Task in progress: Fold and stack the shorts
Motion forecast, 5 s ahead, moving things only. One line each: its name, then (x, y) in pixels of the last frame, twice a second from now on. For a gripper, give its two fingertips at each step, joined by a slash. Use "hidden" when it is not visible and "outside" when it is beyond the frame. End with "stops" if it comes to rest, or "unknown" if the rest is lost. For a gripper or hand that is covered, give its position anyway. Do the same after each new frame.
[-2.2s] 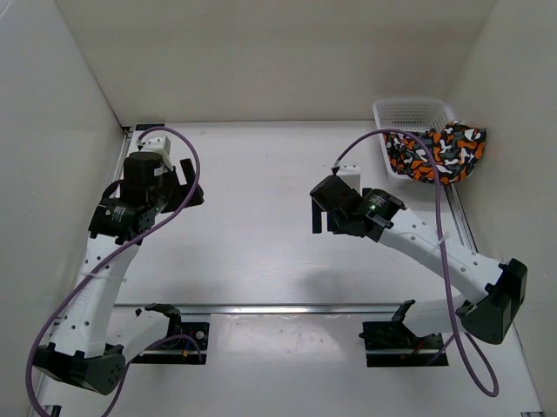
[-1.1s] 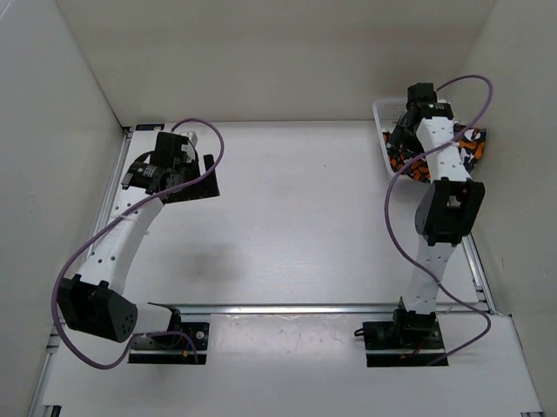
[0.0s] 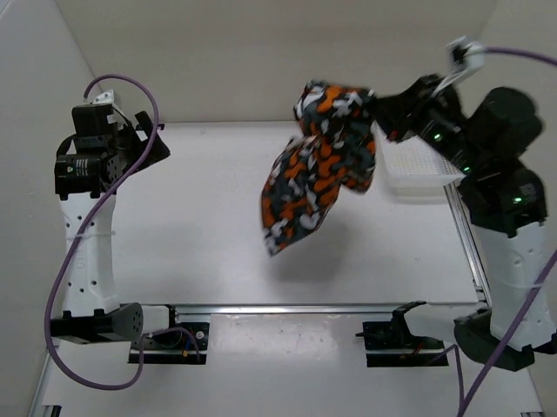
orange camouflage shorts: (319, 165) (279, 264) (279, 265) (276, 263) (265, 209) (271, 207) (278, 213) (289, 213) (299, 217) (307, 219) (308, 217)
robot's left gripper: (137, 163)/(168, 149) (181, 205)/(208, 195) (195, 233)/(219, 220) (184, 231)/(208, 215) (159, 188)/(185, 171) (202, 224)/(227, 213) (228, 232)/(255, 227) (289, 229)/(289, 229) (318, 227)/(344, 236) (242, 248)/(269, 244) (241, 260)/(265, 256)
robot's right gripper: (362, 100)/(362, 100) (334, 207)/(350, 210) (261, 236)/(287, 226) (273, 210)/(273, 210) (315, 133)/(315, 133) (344, 207)/(368, 213) (333, 209)/(358, 216) (353, 206)/(378, 216) (373, 230)/(397, 245) (348, 264)/(370, 280) (334, 269)/(348, 280)

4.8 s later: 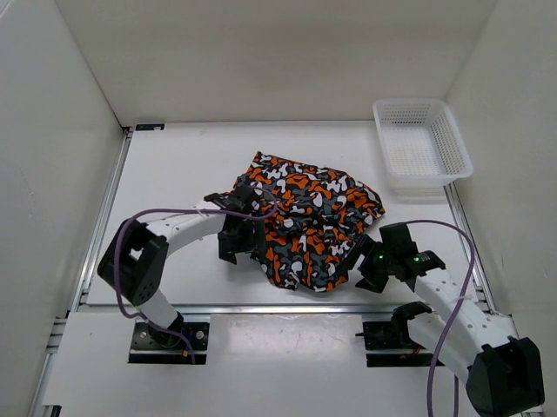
orange camouflage shorts: (307, 219) (308, 216) (287, 173) (293, 210) (294, 213) (297, 213) (302, 215) (302, 212) (299, 172) (282, 180) (253, 236)
robot's left gripper: (237, 262)/(263, 258) (258, 245)/(258, 245) (203, 156)/(209, 154) (190, 234)/(214, 223) (202, 284)/(226, 267) (221, 283)/(230, 277) (230, 264)/(230, 263) (230, 263)/(230, 263) (206, 145)/(206, 145) (90, 142)/(90, 142) (130, 102)/(130, 102)
robot's right gripper: (337, 268)/(355, 283) (332, 260)/(332, 260) (355, 152)/(355, 152) (359, 243)/(359, 243) (360, 238)/(360, 238) (361, 239)/(361, 239) (360, 255)/(380, 270) (366, 270)/(366, 270) (380, 171)/(380, 171) (406, 187)/(406, 187) (392, 175)/(392, 175)

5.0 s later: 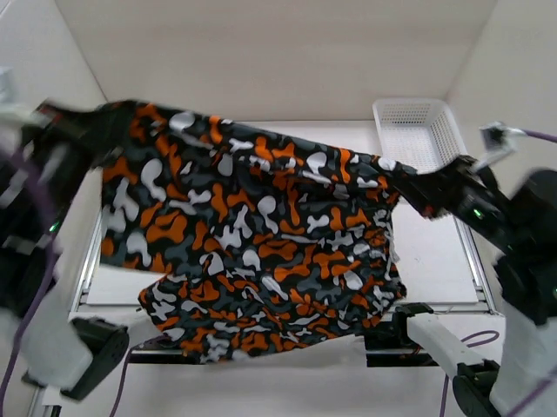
orange camouflage shorts: (252, 236) (265, 228) (265, 208) (275, 229) (281, 237) (281, 237) (280, 236) (283, 236) (279, 230) (262, 233) (261, 232)
robot's left gripper: (130, 102)/(130, 102) (203, 126)/(203, 126) (197, 130)/(197, 130) (212, 235)/(213, 235) (215, 275)/(229, 267) (203, 252)/(226, 239) (196, 242)/(208, 235) (206, 240)/(206, 240) (217, 240)/(217, 240) (212, 237)/(212, 237) (192, 235)/(209, 223)
robot's right gripper: (392, 175)/(392, 175) (349, 179)/(349, 179) (341, 159)/(341, 159) (363, 214)/(363, 214) (361, 229)/(376, 234) (362, 225)/(384, 236) (359, 233)/(360, 234) (367, 231)/(368, 232) (337, 201)/(339, 201) (242, 235)/(244, 234) (227, 243)/(252, 225)

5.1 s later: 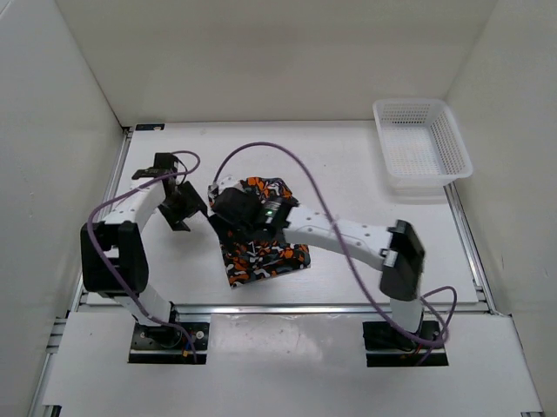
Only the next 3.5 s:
orange camouflage shorts: (261, 232) (262, 232) (262, 232) (246, 218) (242, 217) (238, 213) stops
robot's left gripper: (190, 229)/(207, 217) (218, 223)/(244, 217) (243, 218)/(244, 218) (222, 199)/(223, 199) (203, 206)/(215, 202) (196, 201)/(221, 193) (168, 179)/(196, 165) (158, 226)/(186, 210)
robot's right gripper: (231, 240)/(255, 223) (294, 219)/(303, 218) (308, 214)/(322, 214) (289, 231)/(289, 231) (278, 236)/(278, 236) (263, 234)/(263, 234) (277, 208)/(305, 207) (358, 224)/(390, 229)

